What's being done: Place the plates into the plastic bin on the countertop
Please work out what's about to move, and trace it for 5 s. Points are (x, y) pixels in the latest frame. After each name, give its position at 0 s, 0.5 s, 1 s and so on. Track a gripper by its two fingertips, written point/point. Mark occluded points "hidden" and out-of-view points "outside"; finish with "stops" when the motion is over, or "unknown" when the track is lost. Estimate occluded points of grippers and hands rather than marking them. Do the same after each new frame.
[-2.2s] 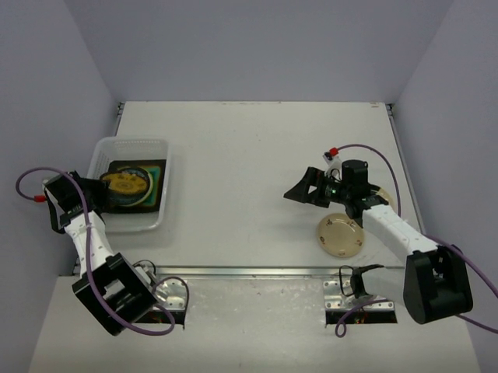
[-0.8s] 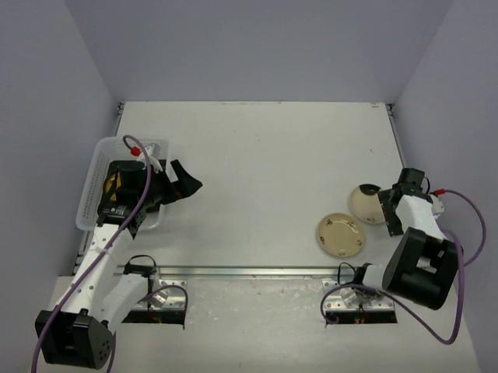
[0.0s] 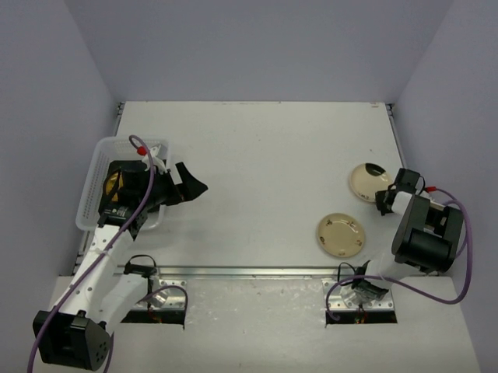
cream plate with dark patch: (370, 183) (314, 173) (252, 195) (233, 203) (153, 180) (122, 177) (126, 185) stops
beige floral plate: (341, 235) (341, 235) (341, 235) (341, 235) (341, 235) (341, 235) (341, 235) (341, 235) (339, 233) (332, 230) (324, 231)
robot's left gripper: (186, 189)/(206, 187) (187, 190)/(207, 187) (202, 197)/(218, 192) (212, 197)/(214, 197) (135, 165)/(135, 165) (100, 194)/(105, 179) (111, 188)/(125, 166) (170, 183)/(193, 176) (171, 184)/(194, 177) (174, 185)/(197, 179) (176, 187)/(199, 181)
robot's right gripper: (377, 202)/(377, 202) (339, 184)/(339, 184) (274, 191)/(274, 191) (252, 196)/(252, 196) (267, 190)/(287, 190) (297, 200)/(319, 202) (311, 207)/(337, 209) (310, 220)/(336, 222) (314, 229)/(321, 230) (311, 230)/(311, 230) (303, 234)/(308, 232)

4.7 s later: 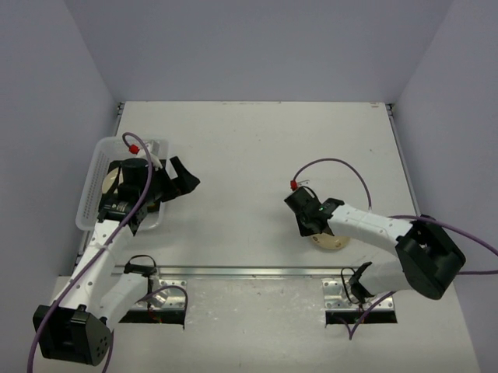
beige floral plate: (329, 229) (323, 232) (324, 233) (318, 232) (263, 222) (238, 221) (224, 197) (136, 176) (122, 180) (125, 183) (125, 183)
robot's left gripper: (176, 187)/(198, 181) (177, 187)/(199, 181) (179, 187)/(201, 182) (180, 187)/(202, 182) (210, 209)/(226, 201) (227, 215)/(237, 211) (207, 182)/(207, 181) (102, 170)/(102, 169) (100, 195)/(107, 169) (102, 195)/(110, 170) (140, 160)/(162, 144)
robot's right gripper: (307, 229)/(307, 229) (302, 239)/(311, 235) (304, 244)/(312, 240) (306, 238)/(306, 238) (260, 239)/(260, 239) (240, 240)/(240, 240) (241, 250)/(246, 226) (265, 224)/(287, 204) (270, 227)/(293, 208) (269, 231)/(291, 211) (278, 208)/(305, 197)

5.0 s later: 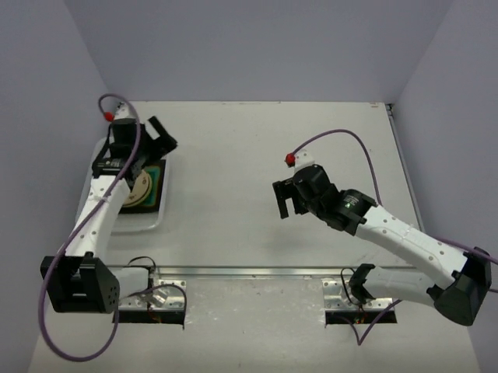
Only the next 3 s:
robot's left gripper: (148, 156)/(171, 142) (126, 164)/(157, 158) (92, 188)/(125, 178) (91, 195)/(123, 181) (92, 187)/(124, 175) (108, 182)/(143, 179) (106, 183)/(141, 182)
robot's right gripper: (280, 204)/(306, 193) (332, 189)/(365, 183) (358, 205)/(392, 198) (353, 205)/(387, 197) (350, 203)/(383, 195) (348, 202)/(382, 194) (352, 200)/(387, 192)

